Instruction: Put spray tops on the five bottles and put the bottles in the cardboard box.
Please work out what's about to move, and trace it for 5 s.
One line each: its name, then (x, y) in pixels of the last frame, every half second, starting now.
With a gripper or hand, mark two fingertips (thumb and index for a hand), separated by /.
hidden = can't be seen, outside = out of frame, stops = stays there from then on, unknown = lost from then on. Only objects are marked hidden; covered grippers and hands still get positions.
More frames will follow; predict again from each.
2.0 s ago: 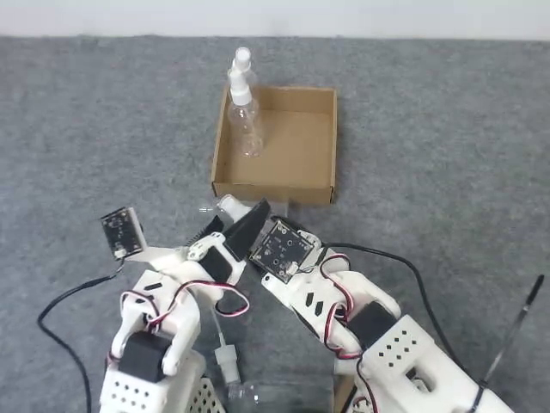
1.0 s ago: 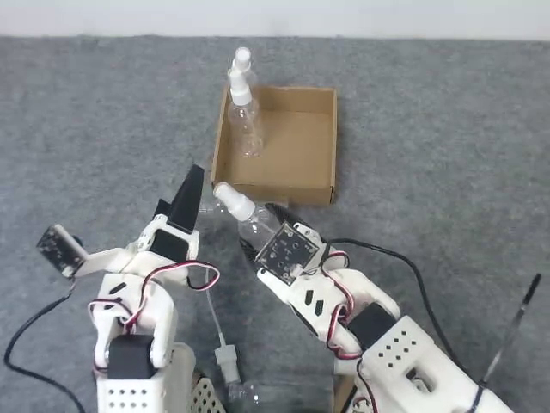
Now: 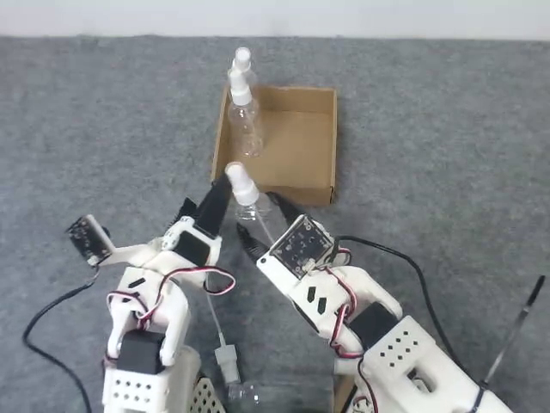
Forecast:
clear bottle with white spray top: (256, 215) (261, 217) (269, 216) (288, 200) (296, 194) (303, 190) (310, 186) (319, 182) (324, 181) stops
clear uncapped bottle: (283, 394) (283, 394) (283, 394) (283, 394) (283, 394) (283, 394) (283, 394) (283, 394) (283, 394) (283, 394) (289, 383)
white spray top with tube: (373, 367) (373, 367) (373, 367) (373, 367) (373, 367) (373, 367) (373, 367) (373, 367) (373, 367) (319, 312) (286, 269)
left gripper: (188, 199)/(228, 175) (198, 204)/(242, 183) (201, 208)/(249, 188) (178, 204)/(228, 185) (156, 212)/(210, 194) (156, 225)/(210, 210) (156, 237)/(210, 227) (156, 245)/(210, 237) (156, 245)/(210, 237) (162, 244)/(217, 239) (166, 244)/(222, 239)
right gripper: (237, 224)/(267, 192) (239, 228)/(269, 195) (245, 226)/(275, 194) (266, 208)/(299, 181) (274, 202)/(310, 177) (281, 198)/(319, 173) (289, 195)/(329, 170) (298, 190)/(339, 166) (303, 188)/(344, 165) stops
human hand: outside outside outside outside outside outside outside (256, 411)/(269, 401) (309, 398)/(313, 370) (326, 347)/(315, 299) outside

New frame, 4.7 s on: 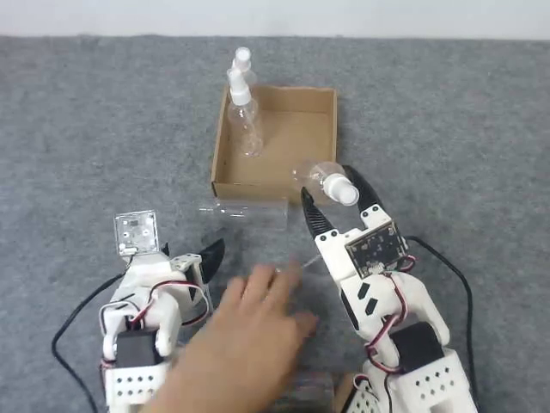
clear bottle with white spray top: (324, 181) (324, 181) (324, 173) (314, 155) (292, 138) (257, 140) (248, 146) (243, 151) stops
clear uncapped bottle: (283, 394) (293, 375) (301, 364) stops
white spray top with tube: (284, 276) (288, 264) (290, 257) stops
right gripper: (303, 188)/(344, 165) (303, 188)/(344, 165) (303, 179)/(344, 156) (291, 161)/(332, 138) (270, 144)/(307, 123) (235, 147)/(270, 125) (229, 156)/(262, 132) (223, 163)/(257, 139) (222, 167)/(256, 142) stops

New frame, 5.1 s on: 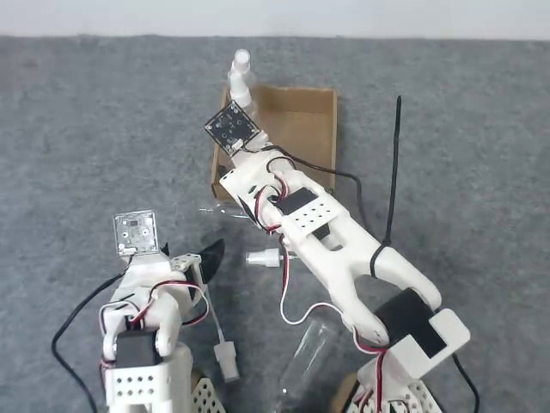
right gripper: (219, 167)/(255, 144) (219, 167)/(255, 144) (220, 168)/(257, 144) (221, 170)/(259, 144) (228, 180)/(267, 151) (234, 187)/(273, 157) (241, 190)/(280, 160) (252, 195)/(292, 166) (264, 204)/(303, 174) (275, 215)/(314, 184) (287, 232)/(323, 198)

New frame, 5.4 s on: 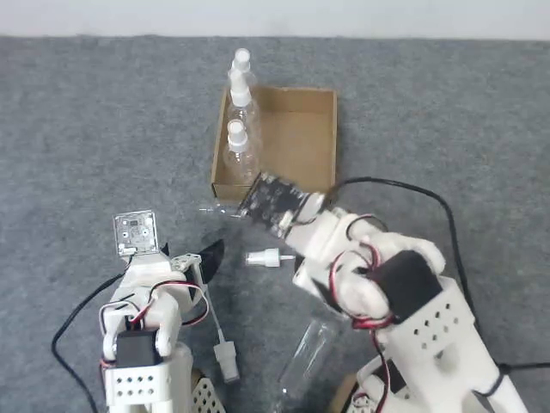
right gripper: (298, 267)/(326, 224) (297, 318)/(311, 270) (294, 356)/(292, 307) (301, 372)/(280, 325) (309, 381)/(280, 342) (313, 383)/(283, 348) (313, 382)/(283, 350) (314, 379)/(286, 349) (315, 378)/(288, 351) (316, 377)/(289, 353) (316, 373)/(290, 349)

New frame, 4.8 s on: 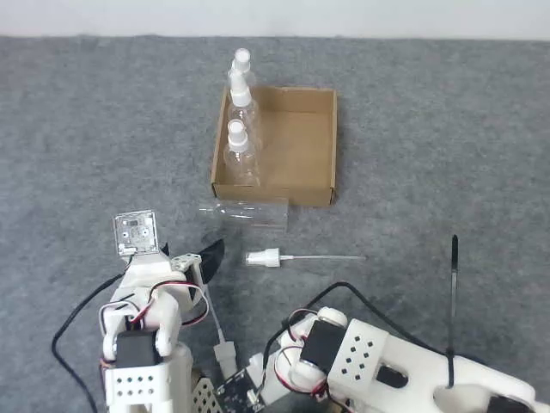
right gripper: (316, 377)/(289, 354) (316, 368)/(293, 341) (315, 359)/(297, 327) (315, 333)/(309, 298) (310, 318)/(314, 282) (299, 312)/(306, 277) (288, 311)/(295, 276) (279, 311)/(285, 277) stops

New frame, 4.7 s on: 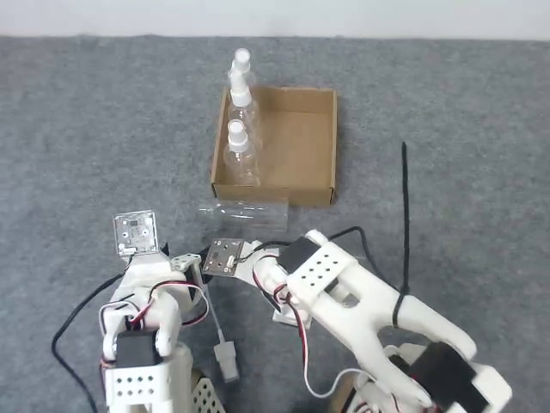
left gripper: (166, 244)/(222, 239) (166, 244)/(222, 239) (166, 244)/(222, 239) (166, 244)/(222, 239) (166, 244)/(222, 239) (166, 244)/(222, 239) (166, 243)/(222, 239) (166, 242)/(221, 238) (156, 240)/(211, 234) (132, 236)/(187, 227) (122, 235)/(175, 224)
right gripper: (278, 312)/(285, 278) (274, 306)/(287, 273) (271, 301)/(288, 269) (271, 299)/(289, 267) (276, 297)/(293, 265) (277, 283)/(297, 252) (276, 274)/(299, 242) (275, 271)/(300, 237) stops

